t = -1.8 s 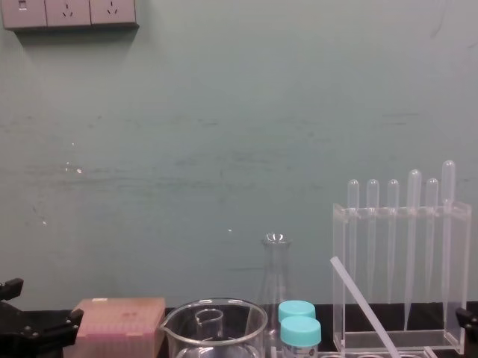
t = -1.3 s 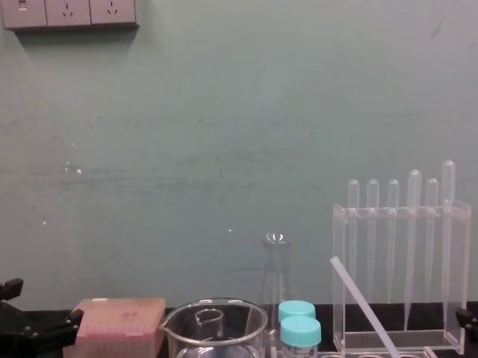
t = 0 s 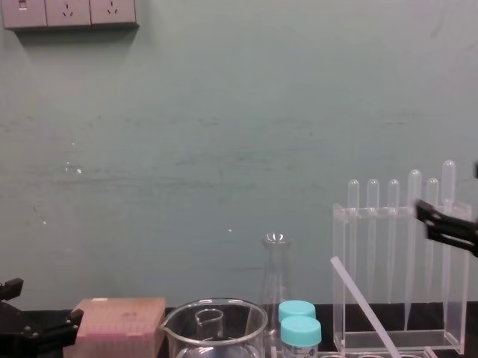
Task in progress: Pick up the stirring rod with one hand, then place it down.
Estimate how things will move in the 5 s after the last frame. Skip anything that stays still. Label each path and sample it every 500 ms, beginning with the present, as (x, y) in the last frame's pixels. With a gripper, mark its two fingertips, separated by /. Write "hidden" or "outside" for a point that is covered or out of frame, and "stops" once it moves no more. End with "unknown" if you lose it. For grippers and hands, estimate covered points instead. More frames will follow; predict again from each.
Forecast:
white plastic stirring rod: (387, 342) (387, 342) (387, 342) (387, 342) (387, 342) (388, 293) (389, 245) (396, 221) (412, 233) stops
right black gripper: (419, 209)/(477, 170) (363, 255)/(410, 215) (320, 293)/(356, 253) (323, 298)/(353, 264) (326, 302)/(351, 274) (340, 245)/(358, 227) (354, 188)/(365, 179) (371, 157)/(377, 153) (390, 166)/(396, 162) stops

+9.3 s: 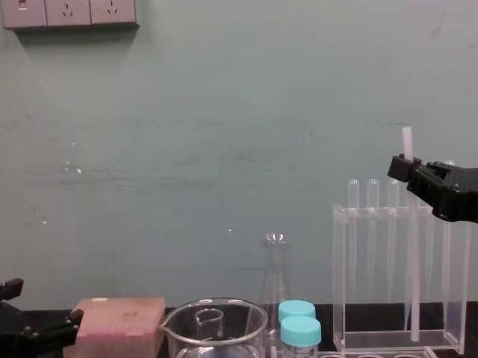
white plastic stirring rod: (414, 234) (414, 234) (414, 234) (414, 234) (414, 234) (412, 244) (406, 270) (399, 298) (396, 315) (394, 315) (385, 326)
right black gripper: (392, 166)/(398, 163) (392, 166)/(398, 163) (392, 166)/(398, 163) (392, 166)/(398, 163) (392, 166)/(398, 163) (389, 177)/(395, 174) (380, 204)/(386, 200) (371, 233)/(377, 228) (365, 251)/(371, 246) (364, 250)/(373, 243) (353, 253)/(378, 237)

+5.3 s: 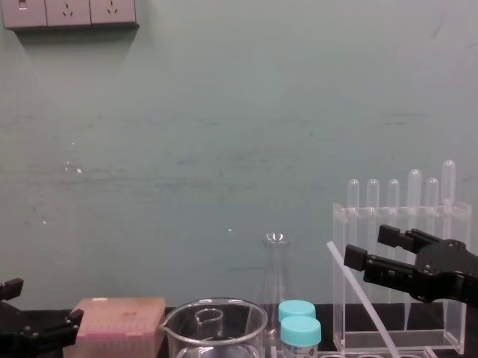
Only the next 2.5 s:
right black gripper: (347, 255)/(381, 233) (395, 192)/(440, 181) (434, 233)/(472, 217) (447, 277)/(477, 254) stops

